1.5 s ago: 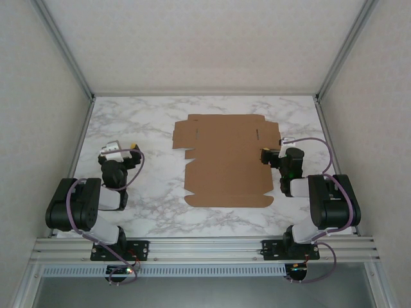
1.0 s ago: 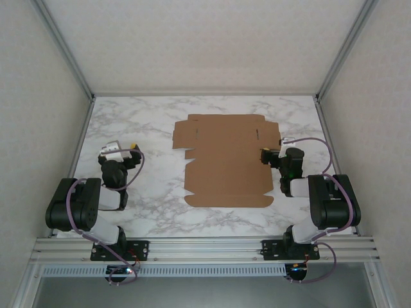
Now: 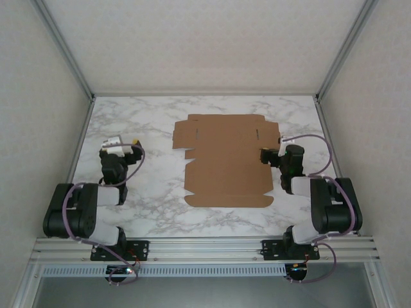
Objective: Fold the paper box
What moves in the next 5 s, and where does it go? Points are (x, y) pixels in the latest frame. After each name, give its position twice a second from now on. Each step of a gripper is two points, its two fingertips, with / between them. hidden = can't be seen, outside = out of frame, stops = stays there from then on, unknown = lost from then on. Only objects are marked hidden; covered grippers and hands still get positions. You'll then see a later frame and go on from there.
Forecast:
brown cardboard box blank: (228, 159) (228, 159) (228, 159) (228, 159) (222, 158) (212, 155) (212, 155) (212, 155) (211, 154) stops
robot's left gripper: (112, 145)/(134, 141) (142, 110)/(169, 112) (137, 141)/(159, 133) (150, 148)/(170, 139) (164, 154)/(181, 145) (173, 163)/(189, 153) (176, 170)/(190, 159) (176, 170)/(190, 159) stops
robot's right gripper: (266, 149)/(287, 149) (253, 107)/(279, 107) (254, 142)/(277, 148) (256, 164)/(278, 170) (238, 173)/(258, 180) (252, 145)/(266, 159) (251, 140)/(257, 157) (252, 136)/(255, 151) (256, 138)/(256, 148) (260, 136)/(260, 145) (265, 123)/(264, 131)

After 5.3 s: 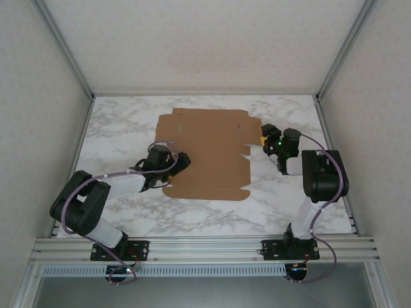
brown cardboard box blank: (207, 153) (207, 153) (206, 151) (203, 146) (199, 142) (197, 140) (208, 137) (253, 117) (285, 116) (257, 148) (234, 162)
robot's left gripper: (172, 171)/(187, 161) (173, 171)/(187, 161) (173, 171)/(187, 161) (173, 171)/(187, 160) (173, 171)/(187, 161) (174, 171)/(188, 161) (171, 173)/(186, 162) (157, 160)/(173, 149) (145, 156)/(164, 145) (131, 140)/(150, 128) (146, 138)/(166, 128)
robot's right gripper: (261, 127)/(262, 137) (252, 137)/(254, 148) (252, 132)/(252, 142) (253, 124)/(253, 133) (248, 116)/(247, 122) (243, 114)/(243, 114) (250, 115)/(250, 115) (284, 88)/(284, 88) (270, 59)/(270, 59) (177, 160)/(192, 150) (231, 129)/(240, 130)

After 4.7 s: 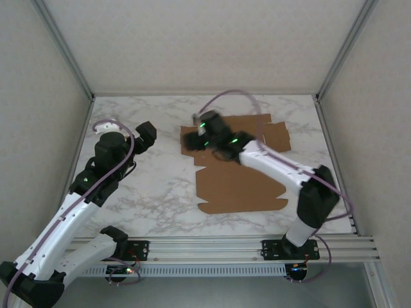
brown cardboard box blank: (238, 162) (231, 162) (224, 162) (217, 162) (216, 160) (217, 154) (208, 155) (206, 156) (206, 156) (206, 156) (200, 156)
robot's left gripper: (128, 136)/(148, 124) (154, 141)/(173, 131) (169, 141)/(180, 135) (199, 160)/(199, 160) (194, 172)/(194, 172) (191, 151)/(191, 151) (189, 135)/(189, 135) (192, 144)/(193, 143) (193, 149)/(193, 149) stops
robot's right gripper: (187, 139)/(202, 135) (230, 145)/(239, 146) (217, 163)/(226, 166) (228, 136)/(234, 140) (247, 151)/(250, 152) (244, 168)/(247, 168) (199, 176)/(213, 179) (245, 141)/(262, 147) (243, 147)/(260, 154) (245, 148)/(254, 151) (238, 153)/(241, 153)

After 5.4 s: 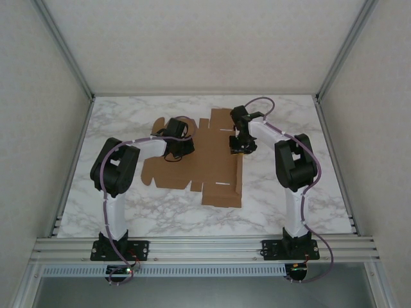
brown cardboard box blank: (198, 157) (201, 157) (206, 156) (207, 156) (205, 155) (205, 156) (199, 156) (189, 156) (185, 157) stops
robot's left gripper: (192, 149)/(192, 149) (192, 149)/(193, 149) (195, 145)/(195, 145) (214, 150)/(214, 150) (211, 152)/(212, 152) (206, 153)/(206, 153) stops
robot's right gripper: (236, 153)/(241, 153) (243, 157)/(248, 158) (251, 149)/(251, 149) (251, 147)/(252, 147) (241, 145)/(243, 145) (244, 145)/(246, 145) (230, 141)/(238, 144) (208, 137)/(219, 145) (195, 136)/(207, 146) (189, 136)/(199, 146) (192, 135)/(203, 144)

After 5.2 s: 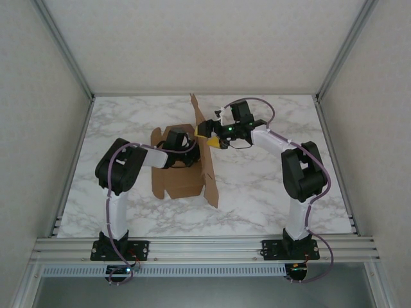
brown cardboard box blank: (186, 158) (186, 160) (191, 160) (196, 160) (202, 160) (196, 157) (191, 154) (199, 152) (205, 151) (203, 151) (194, 154)
robot's left gripper: (206, 154)/(206, 154) (207, 156)/(207, 156) (200, 156)/(200, 155) (201, 155)/(201, 155) (188, 140)/(188, 140) (139, 130)/(141, 129) (153, 136)/(157, 131) (168, 123)/(171, 116) (178, 147)/(182, 141) (174, 160)/(179, 155) (175, 172)/(179, 167)
robot's right gripper: (196, 135)/(207, 143) (197, 139)/(209, 147) (209, 133)/(224, 137) (231, 134)/(234, 134) (236, 133)/(236, 133) (215, 123)/(215, 122) (207, 124)/(208, 122) (206, 125)/(208, 123) (239, 122)/(261, 119) (241, 123)/(258, 124) (238, 131)/(245, 133)

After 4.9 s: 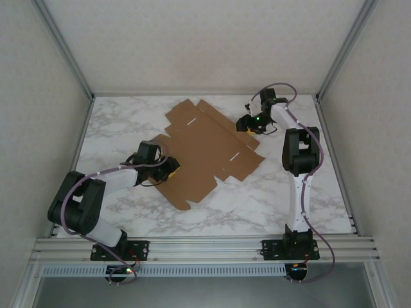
brown cardboard box blank: (196, 154) (187, 156) (182, 157) (182, 158) (182, 157) (182, 153) (186, 147) (187, 142) (185, 140) (183, 138) (185, 146)
robot's left gripper: (174, 171)/(179, 166) (175, 172)/(179, 167) (175, 173)/(179, 168) (174, 173)/(178, 169) (174, 173)/(177, 169) (173, 173)/(177, 168) (180, 126)/(186, 117) (198, 110)/(204, 101) (199, 108)/(206, 99) (202, 101)/(203, 100) (199, 113)/(199, 113)
robot's right gripper: (237, 131)/(246, 132) (233, 134)/(238, 134) (227, 139)/(232, 139) (230, 135)/(243, 133) (221, 142)/(229, 142) (226, 141)/(226, 141) (224, 123)/(224, 123) (223, 123)/(223, 123) (222, 119)/(222, 119) (220, 118)/(220, 118) (210, 120)/(227, 110)

